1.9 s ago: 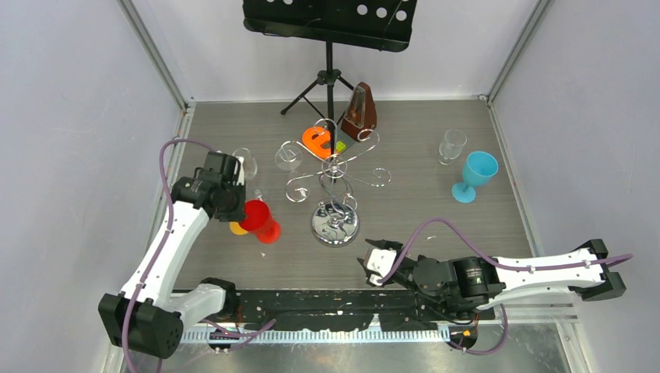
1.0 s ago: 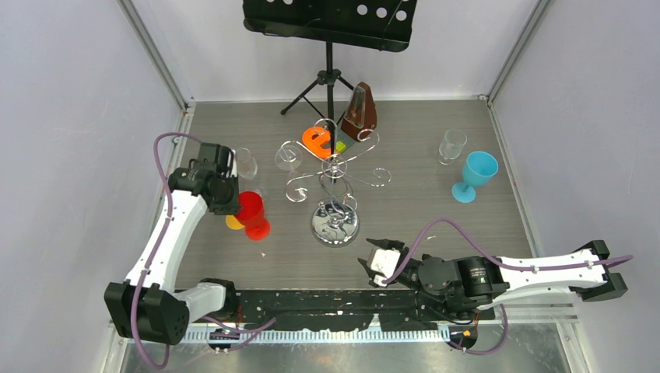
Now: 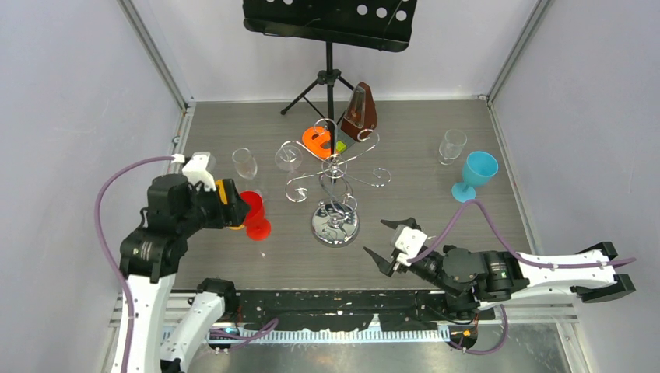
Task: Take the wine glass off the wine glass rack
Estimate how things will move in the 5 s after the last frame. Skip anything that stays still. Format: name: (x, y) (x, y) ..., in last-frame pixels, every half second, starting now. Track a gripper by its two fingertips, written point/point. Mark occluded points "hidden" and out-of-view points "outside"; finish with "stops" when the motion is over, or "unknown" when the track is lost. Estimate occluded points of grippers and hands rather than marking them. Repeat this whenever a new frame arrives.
clear fluted wine glass: (289, 159) (289, 159) (289, 159) (289, 159) (289, 159) (288, 164) (286, 183) (291, 174) (285, 174) (285, 164) (281, 158)
robot's left gripper: (226, 205)/(249, 205) (243, 193)/(263, 195) (260, 173)/(274, 169) (270, 163)/(281, 156) (278, 160)/(284, 153) (281, 160)/(286, 155) (283, 158)/(288, 153) (286, 156)/(291, 152) (291, 155)/(294, 153) (293, 154)/(293, 153) (288, 151)/(288, 151)

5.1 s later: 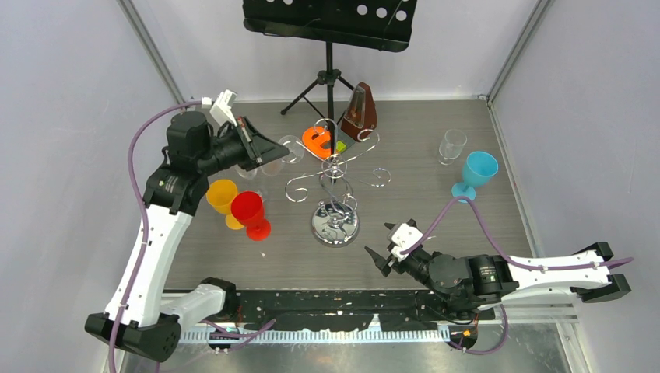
clear fluted wine glass: (279, 157) (283, 158) (286, 160) (289, 162) (267, 174) (256, 198) (273, 228) (291, 240) (310, 243) (319, 241) (326, 238)
robot's left gripper: (287, 150)/(288, 149) (294, 144)/(294, 144) (300, 149)/(301, 149) (296, 164)/(296, 164) (273, 173)/(274, 174) (267, 206)/(268, 206) (283, 244)/(283, 245) (303, 262)/(304, 263) (322, 278)/(323, 279) (333, 288)/(334, 290) (338, 297)/(339, 298)
robot's right gripper: (365, 247)/(383, 225) (368, 245)/(386, 223) (369, 245)/(387, 223) (366, 246)/(384, 224) (365, 242)/(385, 219) (368, 237)/(389, 215) (367, 244)/(387, 224) (364, 252)/(383, 235) (352, 263)/(369, 246) (336, 273)/(353, 257) (327, 281)/(342, 268)

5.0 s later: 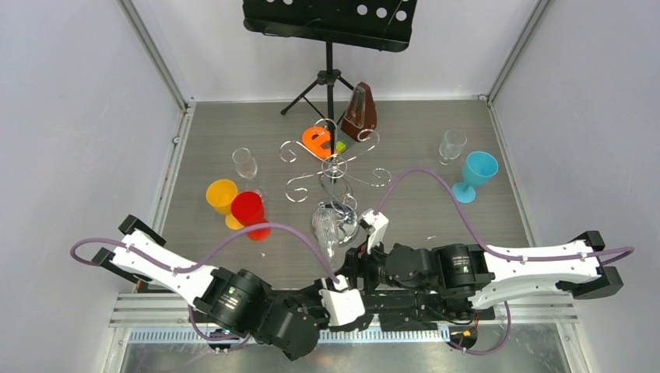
clear fluted wine glass: (327, 238) (326, 236) (314, 238) (316, 240) (323, 237) (328, 234) (334, 235) (338, 238) (337, 244) (336, 250) (333, 250)
robot's left gripper: (338, 298)/(339, 299) (343, 299)/(343, 301) (345, 301)/(346, 304) (340, 291)/(348, 314) (334, 267)/(346, 295) (333, 245)/(349, 279) (318, 238)/(335, 266) (297, 236)/(315, 253) (290, 233)/(309, 243) (300, 239)/(314, 246) (305, 245)/(312, 249)
robot's right gripper: (326, 282)/(341, 269) (325, 282)/(330, 277) (324, 282)/(325, 281) (332, 281)/(333, 279) (346, 268)/(347, 266) (356, 255)/(357, 253) (368, 245)/(369, 243) (373, 242)/(373, 240) (372, 244)/(373, 242) (365, 245)/(365, 244) (360, 244)/(360, 243)

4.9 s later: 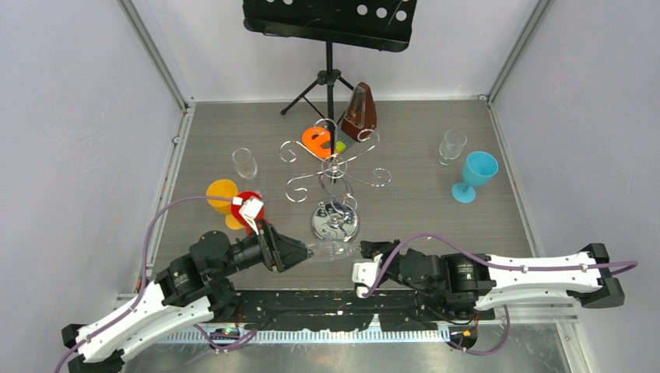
clear fluted wine glass: (333, 250) (330, 250) (328, 249) (303, 242) (278, 232) (274, 210) (270, 191) (271, 179) (276, 171) stops
robot's left gripper: (305, 244)/(313, 249) (306, 248)/(307, 249) (306, 248)/(306, 248) (283, 237)/(283, 237) (260, 230)/(260, 230) (252, 210)/(253, 210) (258, 183)/(259, 183) (262, 173)/(263, 173) (265, 157)/(266, 157) stops
robot's right gripper: (360, 245)/(360, 243) (357, 244)/(357, 242) (357, 241)/(358, 239) (360, 246)/(366, 228) (361, 249)/(367, 230) stops

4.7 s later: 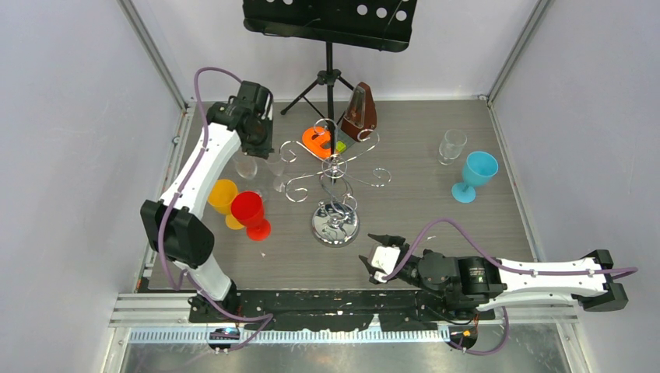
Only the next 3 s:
robot's left gripper: (265, 155)/(266, 155) (263, 155)/(264, 155) (261, 155)/(268, 155) (252, 148)/(272, 149) (240, 142)/(269, 142) (232, 163)/(267, 165) (236, 194)/(268, 200)
robot's right gripper: (360, 255)/(368, 235) (359, 256)/(367, 236) (359, 256)/(367, 235) (355, 257)/(370, 224) (360, 242)/(382, 212) (372, 231)/(401, 210) (385, 229)/(417, 213)

